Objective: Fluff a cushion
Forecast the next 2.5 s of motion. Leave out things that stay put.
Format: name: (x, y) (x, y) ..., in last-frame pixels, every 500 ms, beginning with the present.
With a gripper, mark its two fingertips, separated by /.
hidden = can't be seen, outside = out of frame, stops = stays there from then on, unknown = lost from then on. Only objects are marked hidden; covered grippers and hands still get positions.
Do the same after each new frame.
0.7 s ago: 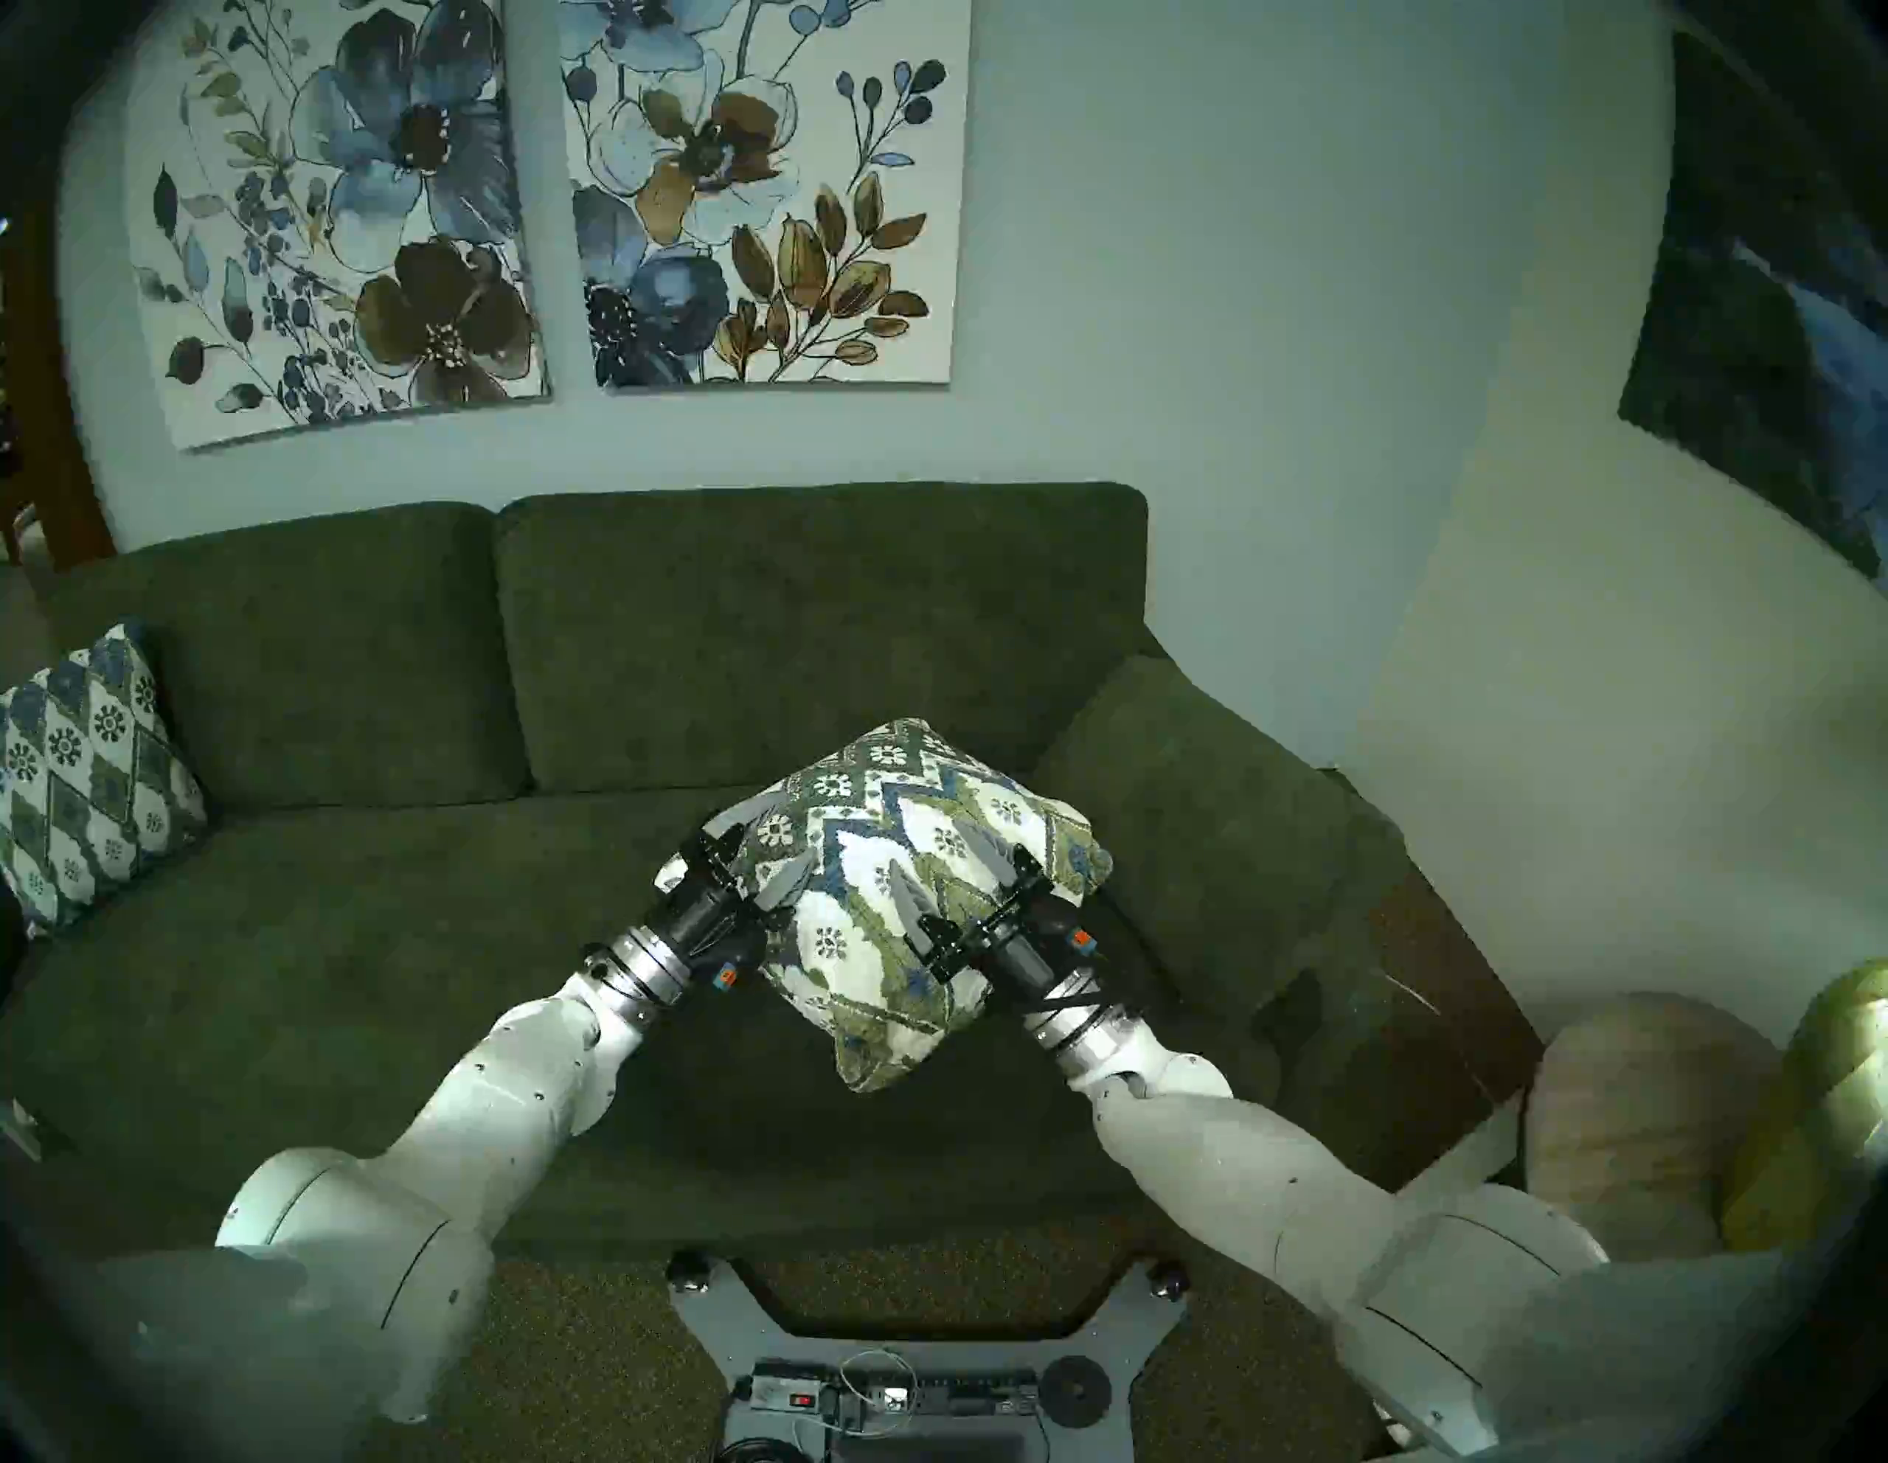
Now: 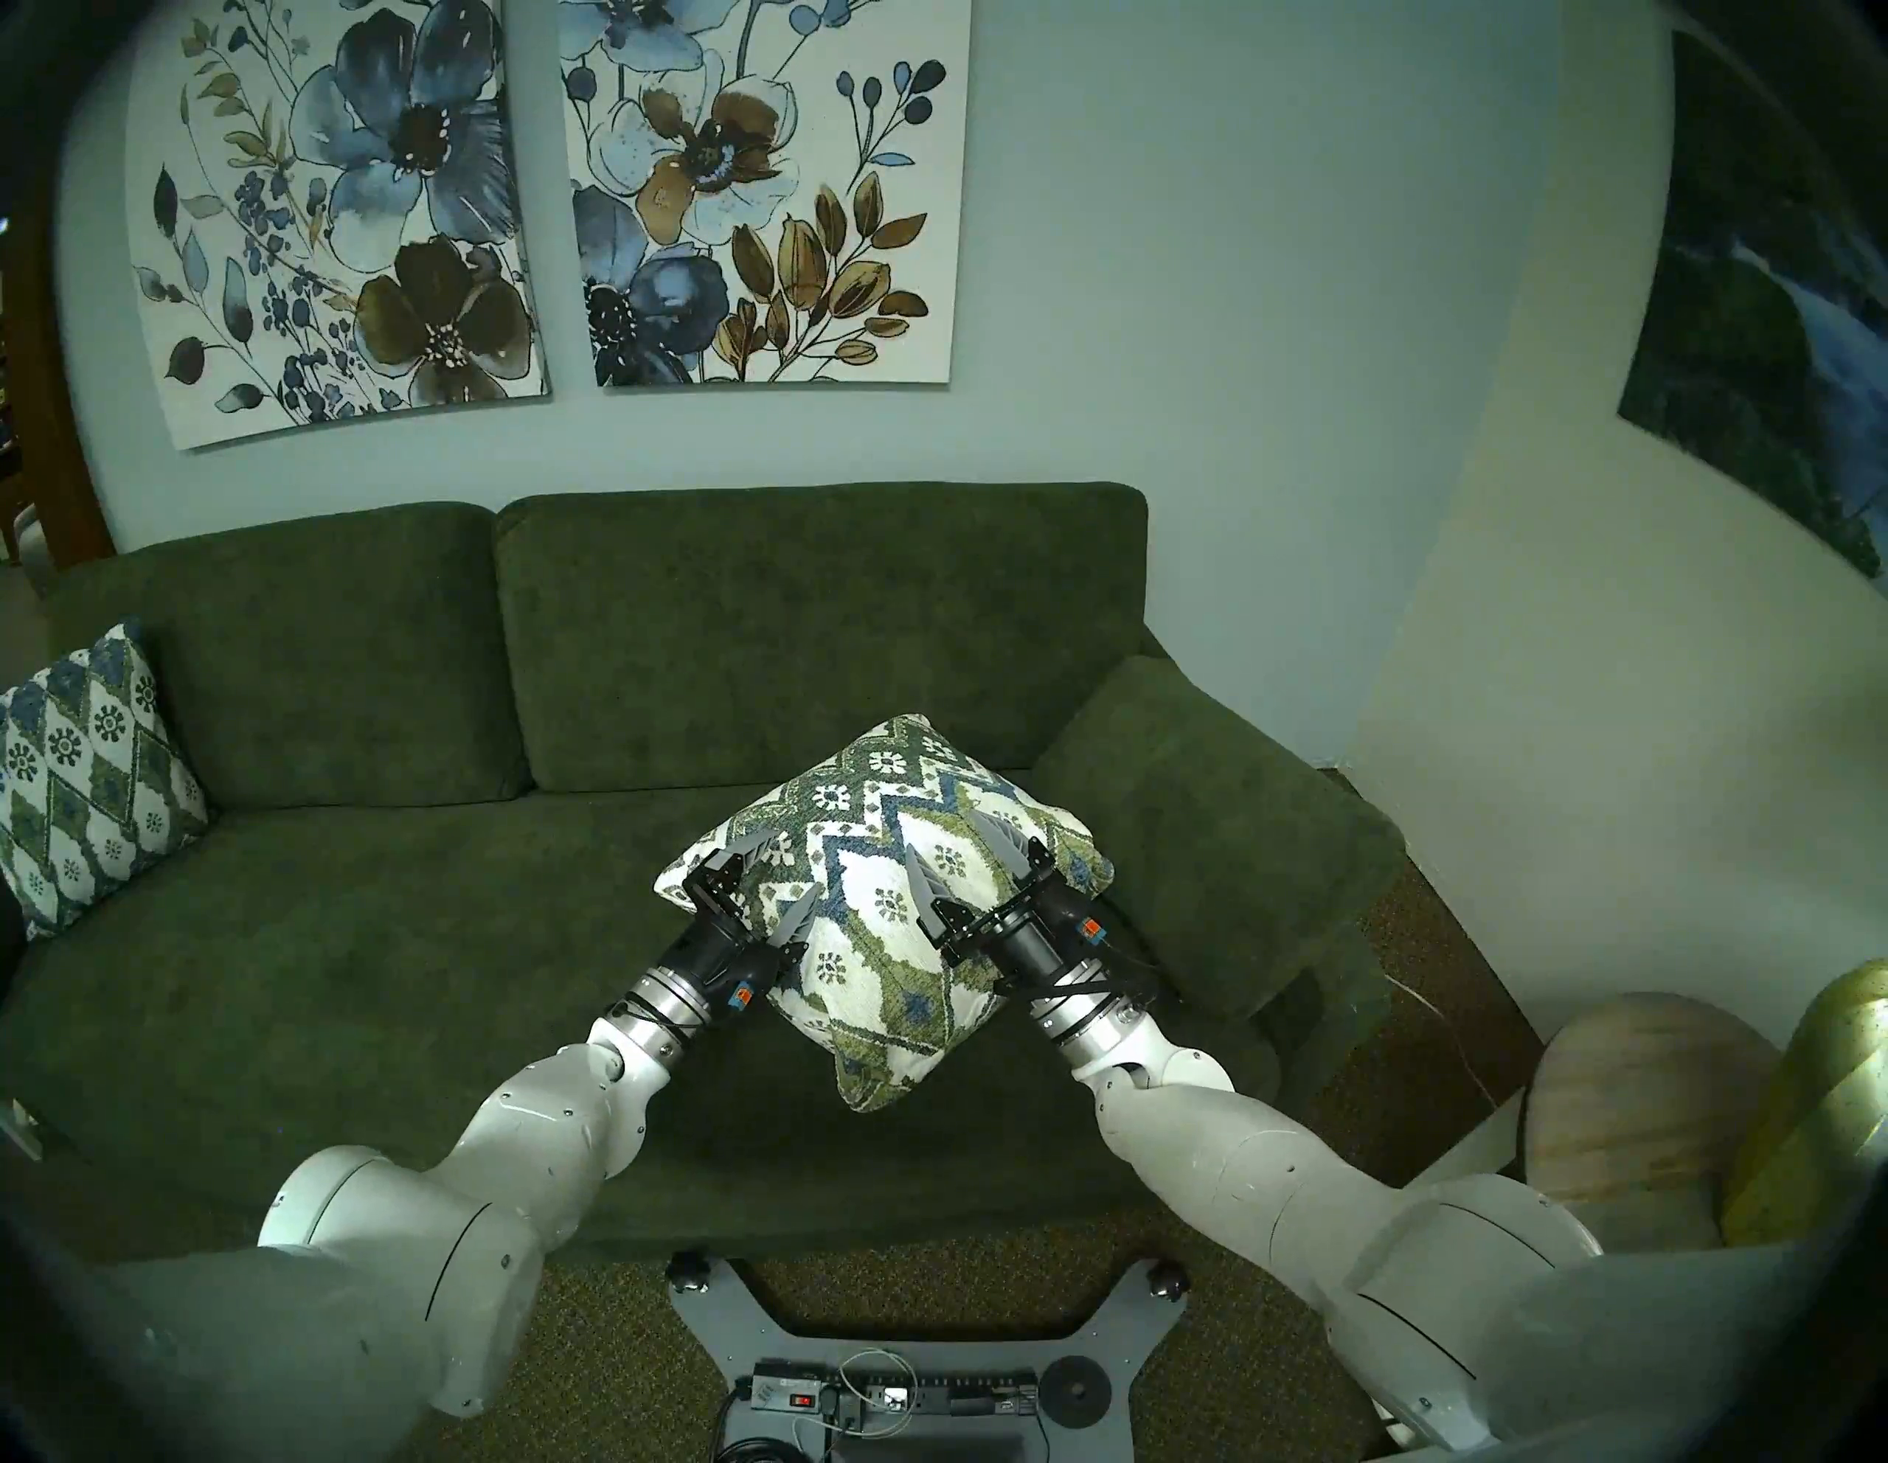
robot's left gripper: (753, 858)/(792, 909) (744, 894)/(790, 944) (738, 905)/(791, 952) (725, 924)/(782, 967) (720, 898)/(780, 937) (776, 785)/(836, 827)
robot's right gripper: (993, 849)/(936, 886) (1030, 870)/(974, 902) (1042, 945)/(988, 971) (1043, 999)/(988, 1018) (1042, 928)/(988, 947) (1070, 771)/(1013, 793)

